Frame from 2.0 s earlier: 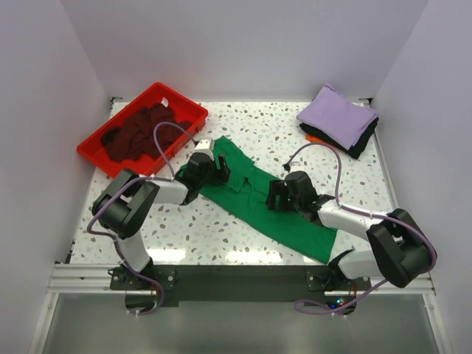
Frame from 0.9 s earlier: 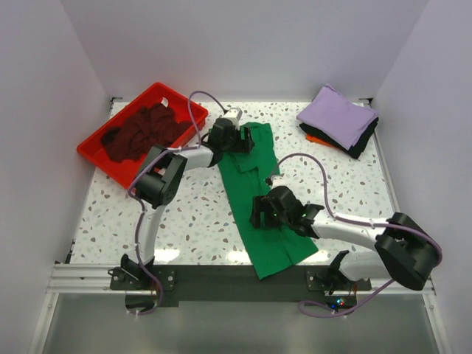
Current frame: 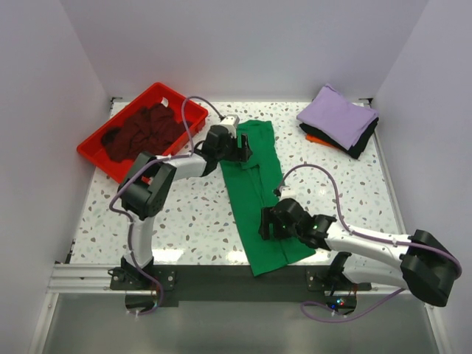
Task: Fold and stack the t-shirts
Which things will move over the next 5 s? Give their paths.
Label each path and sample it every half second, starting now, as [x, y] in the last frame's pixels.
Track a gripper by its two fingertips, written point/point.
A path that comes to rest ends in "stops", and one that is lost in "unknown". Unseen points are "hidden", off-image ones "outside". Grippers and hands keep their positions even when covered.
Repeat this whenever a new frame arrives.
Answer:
green t-shirt: [262, 199] [260, 192] [259, 187] [258, 184] stops
robot's left gripper: [235, 150]/[251, 152] [238, 144]/[253, 145] [242, 135]/[256, 137] [242, 129]/[257, 131] [219, 143]/[238, 146] [202, 201]/[220, 203] [208, 217]/[224, 220] [212, 232]/[227, 235] [220, 240]/[231, 243] [225, 245]/[232, 247] [228, 247]/[231, 248]
robot's right gripper: [259, 231]/[279, 228] [255, 231]/[274, 229] [251, 230]/[270, 227] [258, 221]/[279, 218] [281, 234]/[302, 233] [288, 243]/[299, 243] [289, 246]/[296, 247] [290, 248]/[293, 248] stops

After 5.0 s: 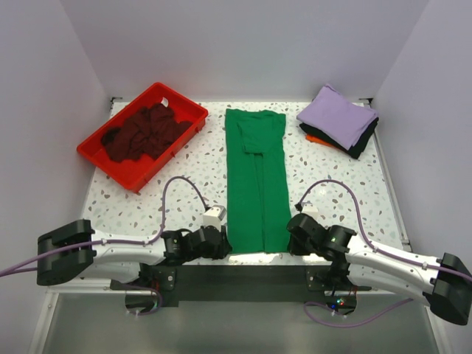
green t-shirt: [258, 183] [258, 183] [257, 181] [257, 175] [256, 167] [256, 159] [256, 154] [256, 151] stops
robot's left gripper: [228, 247]/[231, 248] [231, 249]/[231, 249] [230, 244]/[230, 244] [231, 226]/[231, 226] [231, 206]/[231, 206] [233, 177]/[233, 177] [229, 161]/[229, 161] [221, 156]/[234, 154] [220, 160]/[236, 160] [216, 175]/[232, 175] [215, 177]/[231, 178]
robot's right gripper: [288, 248]/[291, 248] [288, 248]/[290, 248] [290, 246]/[290, 246] [286, 231]/[286, 231] [281, 203]/[281, 203] [279, 176]/[279, 176] [279, 160]/[279, 160] [272, 150]/[285, 152] [275, 151]/[291, 152] [283, 179]/[295, 180] [282, 188]/[291, 189]

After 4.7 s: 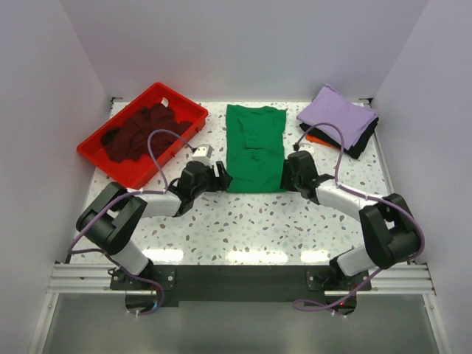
green t-shirt: [256, 150] [256, 150] [256, 150] [256, 150] [256, 150] [255, 152] [255, 162] [255, 175] [256, 174] [258, 167] [258, 164]
robot's left gripper: [215, 177]/[231, 177] [215, 177]/[230, 178] [219, 183]/[230, 184] [223, 186]/[232, 186] [228, 188]/[233, 189] [231, 192]/[231, 192] [229, 189]/[229, 189] [230, 197]/[230, 197] [229, 186]/[229, 186] [228, 163]/[228, 163] [225, 152]/[225, 152]
robot's right gripper: [282, 182]/[293, 183] [282, 187]/[289, 188] [283, 185]/[285, 185] [282, 184]/[284, 184] [282, 184]/[283, 184] [284, 187]/[285, 187] [289, 190]/[290, 190] [295, 190]/[296, 190] [290, 168]/[291, 168] [286, 142]/[287, 142] [279, 133]/[280, 133]

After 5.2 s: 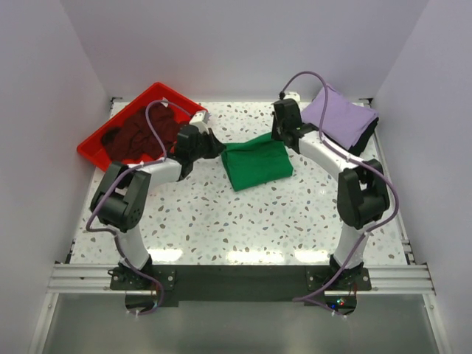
green t-shirt: [257, 161] [257, 160] [257, 159] [257, 159] [257, 159] [257, 157] [257, 157] [273, 134] [283, 118] [296, 111] [312, 104]
robot's left gripper: [225, 146]/[225, 146] [213, 144]/[230, 143] [219, 159]/[231, 159] [221, 167]/[231, 166] [227, 163]/[228, 163] [228, 162]/[229, 162] [223, 160]/[238, 160] [215, 160]/[232, 160] [209, 162]/[226, 162] stops
robot's right gripper: [278, 132]/[279, 132] [266, 126]/[289, 128] [277, 144]/[297, 147] [274, 152]/[291, 156] [271, 144]/[286, 147] [269, 144]/[276, 145] [272, 147]/[272, 147] [285, 125]/[285, 125] [292, 100]/[292, 100] [307, 91]/[308, 91] [328, 84]/[328, 84]

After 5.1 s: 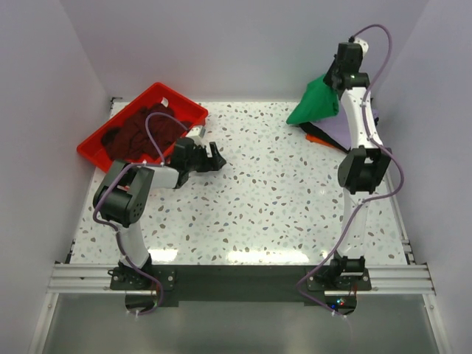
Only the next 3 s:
green t-shirt: [316, 103] [329, 97] [331, 100] [334, 105] [337, 113] [340, 116] [341, 116]
robot's left gripper: [209, 162]/[225, 162] [209, 162]/[225, 162] [210, 163]/[226, 163] [210, 163]/[226, 163] [210, 165]/[226, 165] [208, 166]/[225, 167] [176, 167]/[198, 164]
robot's right gripper: [332, 79]/[332, 79] [351, 76]/[351, 76] [359, 81]/[360, 81] [363, 92]/[364, 92] [365, 101]/[378, 110] [358, 107]/[381, 122] [282, 159]/[306, 162]

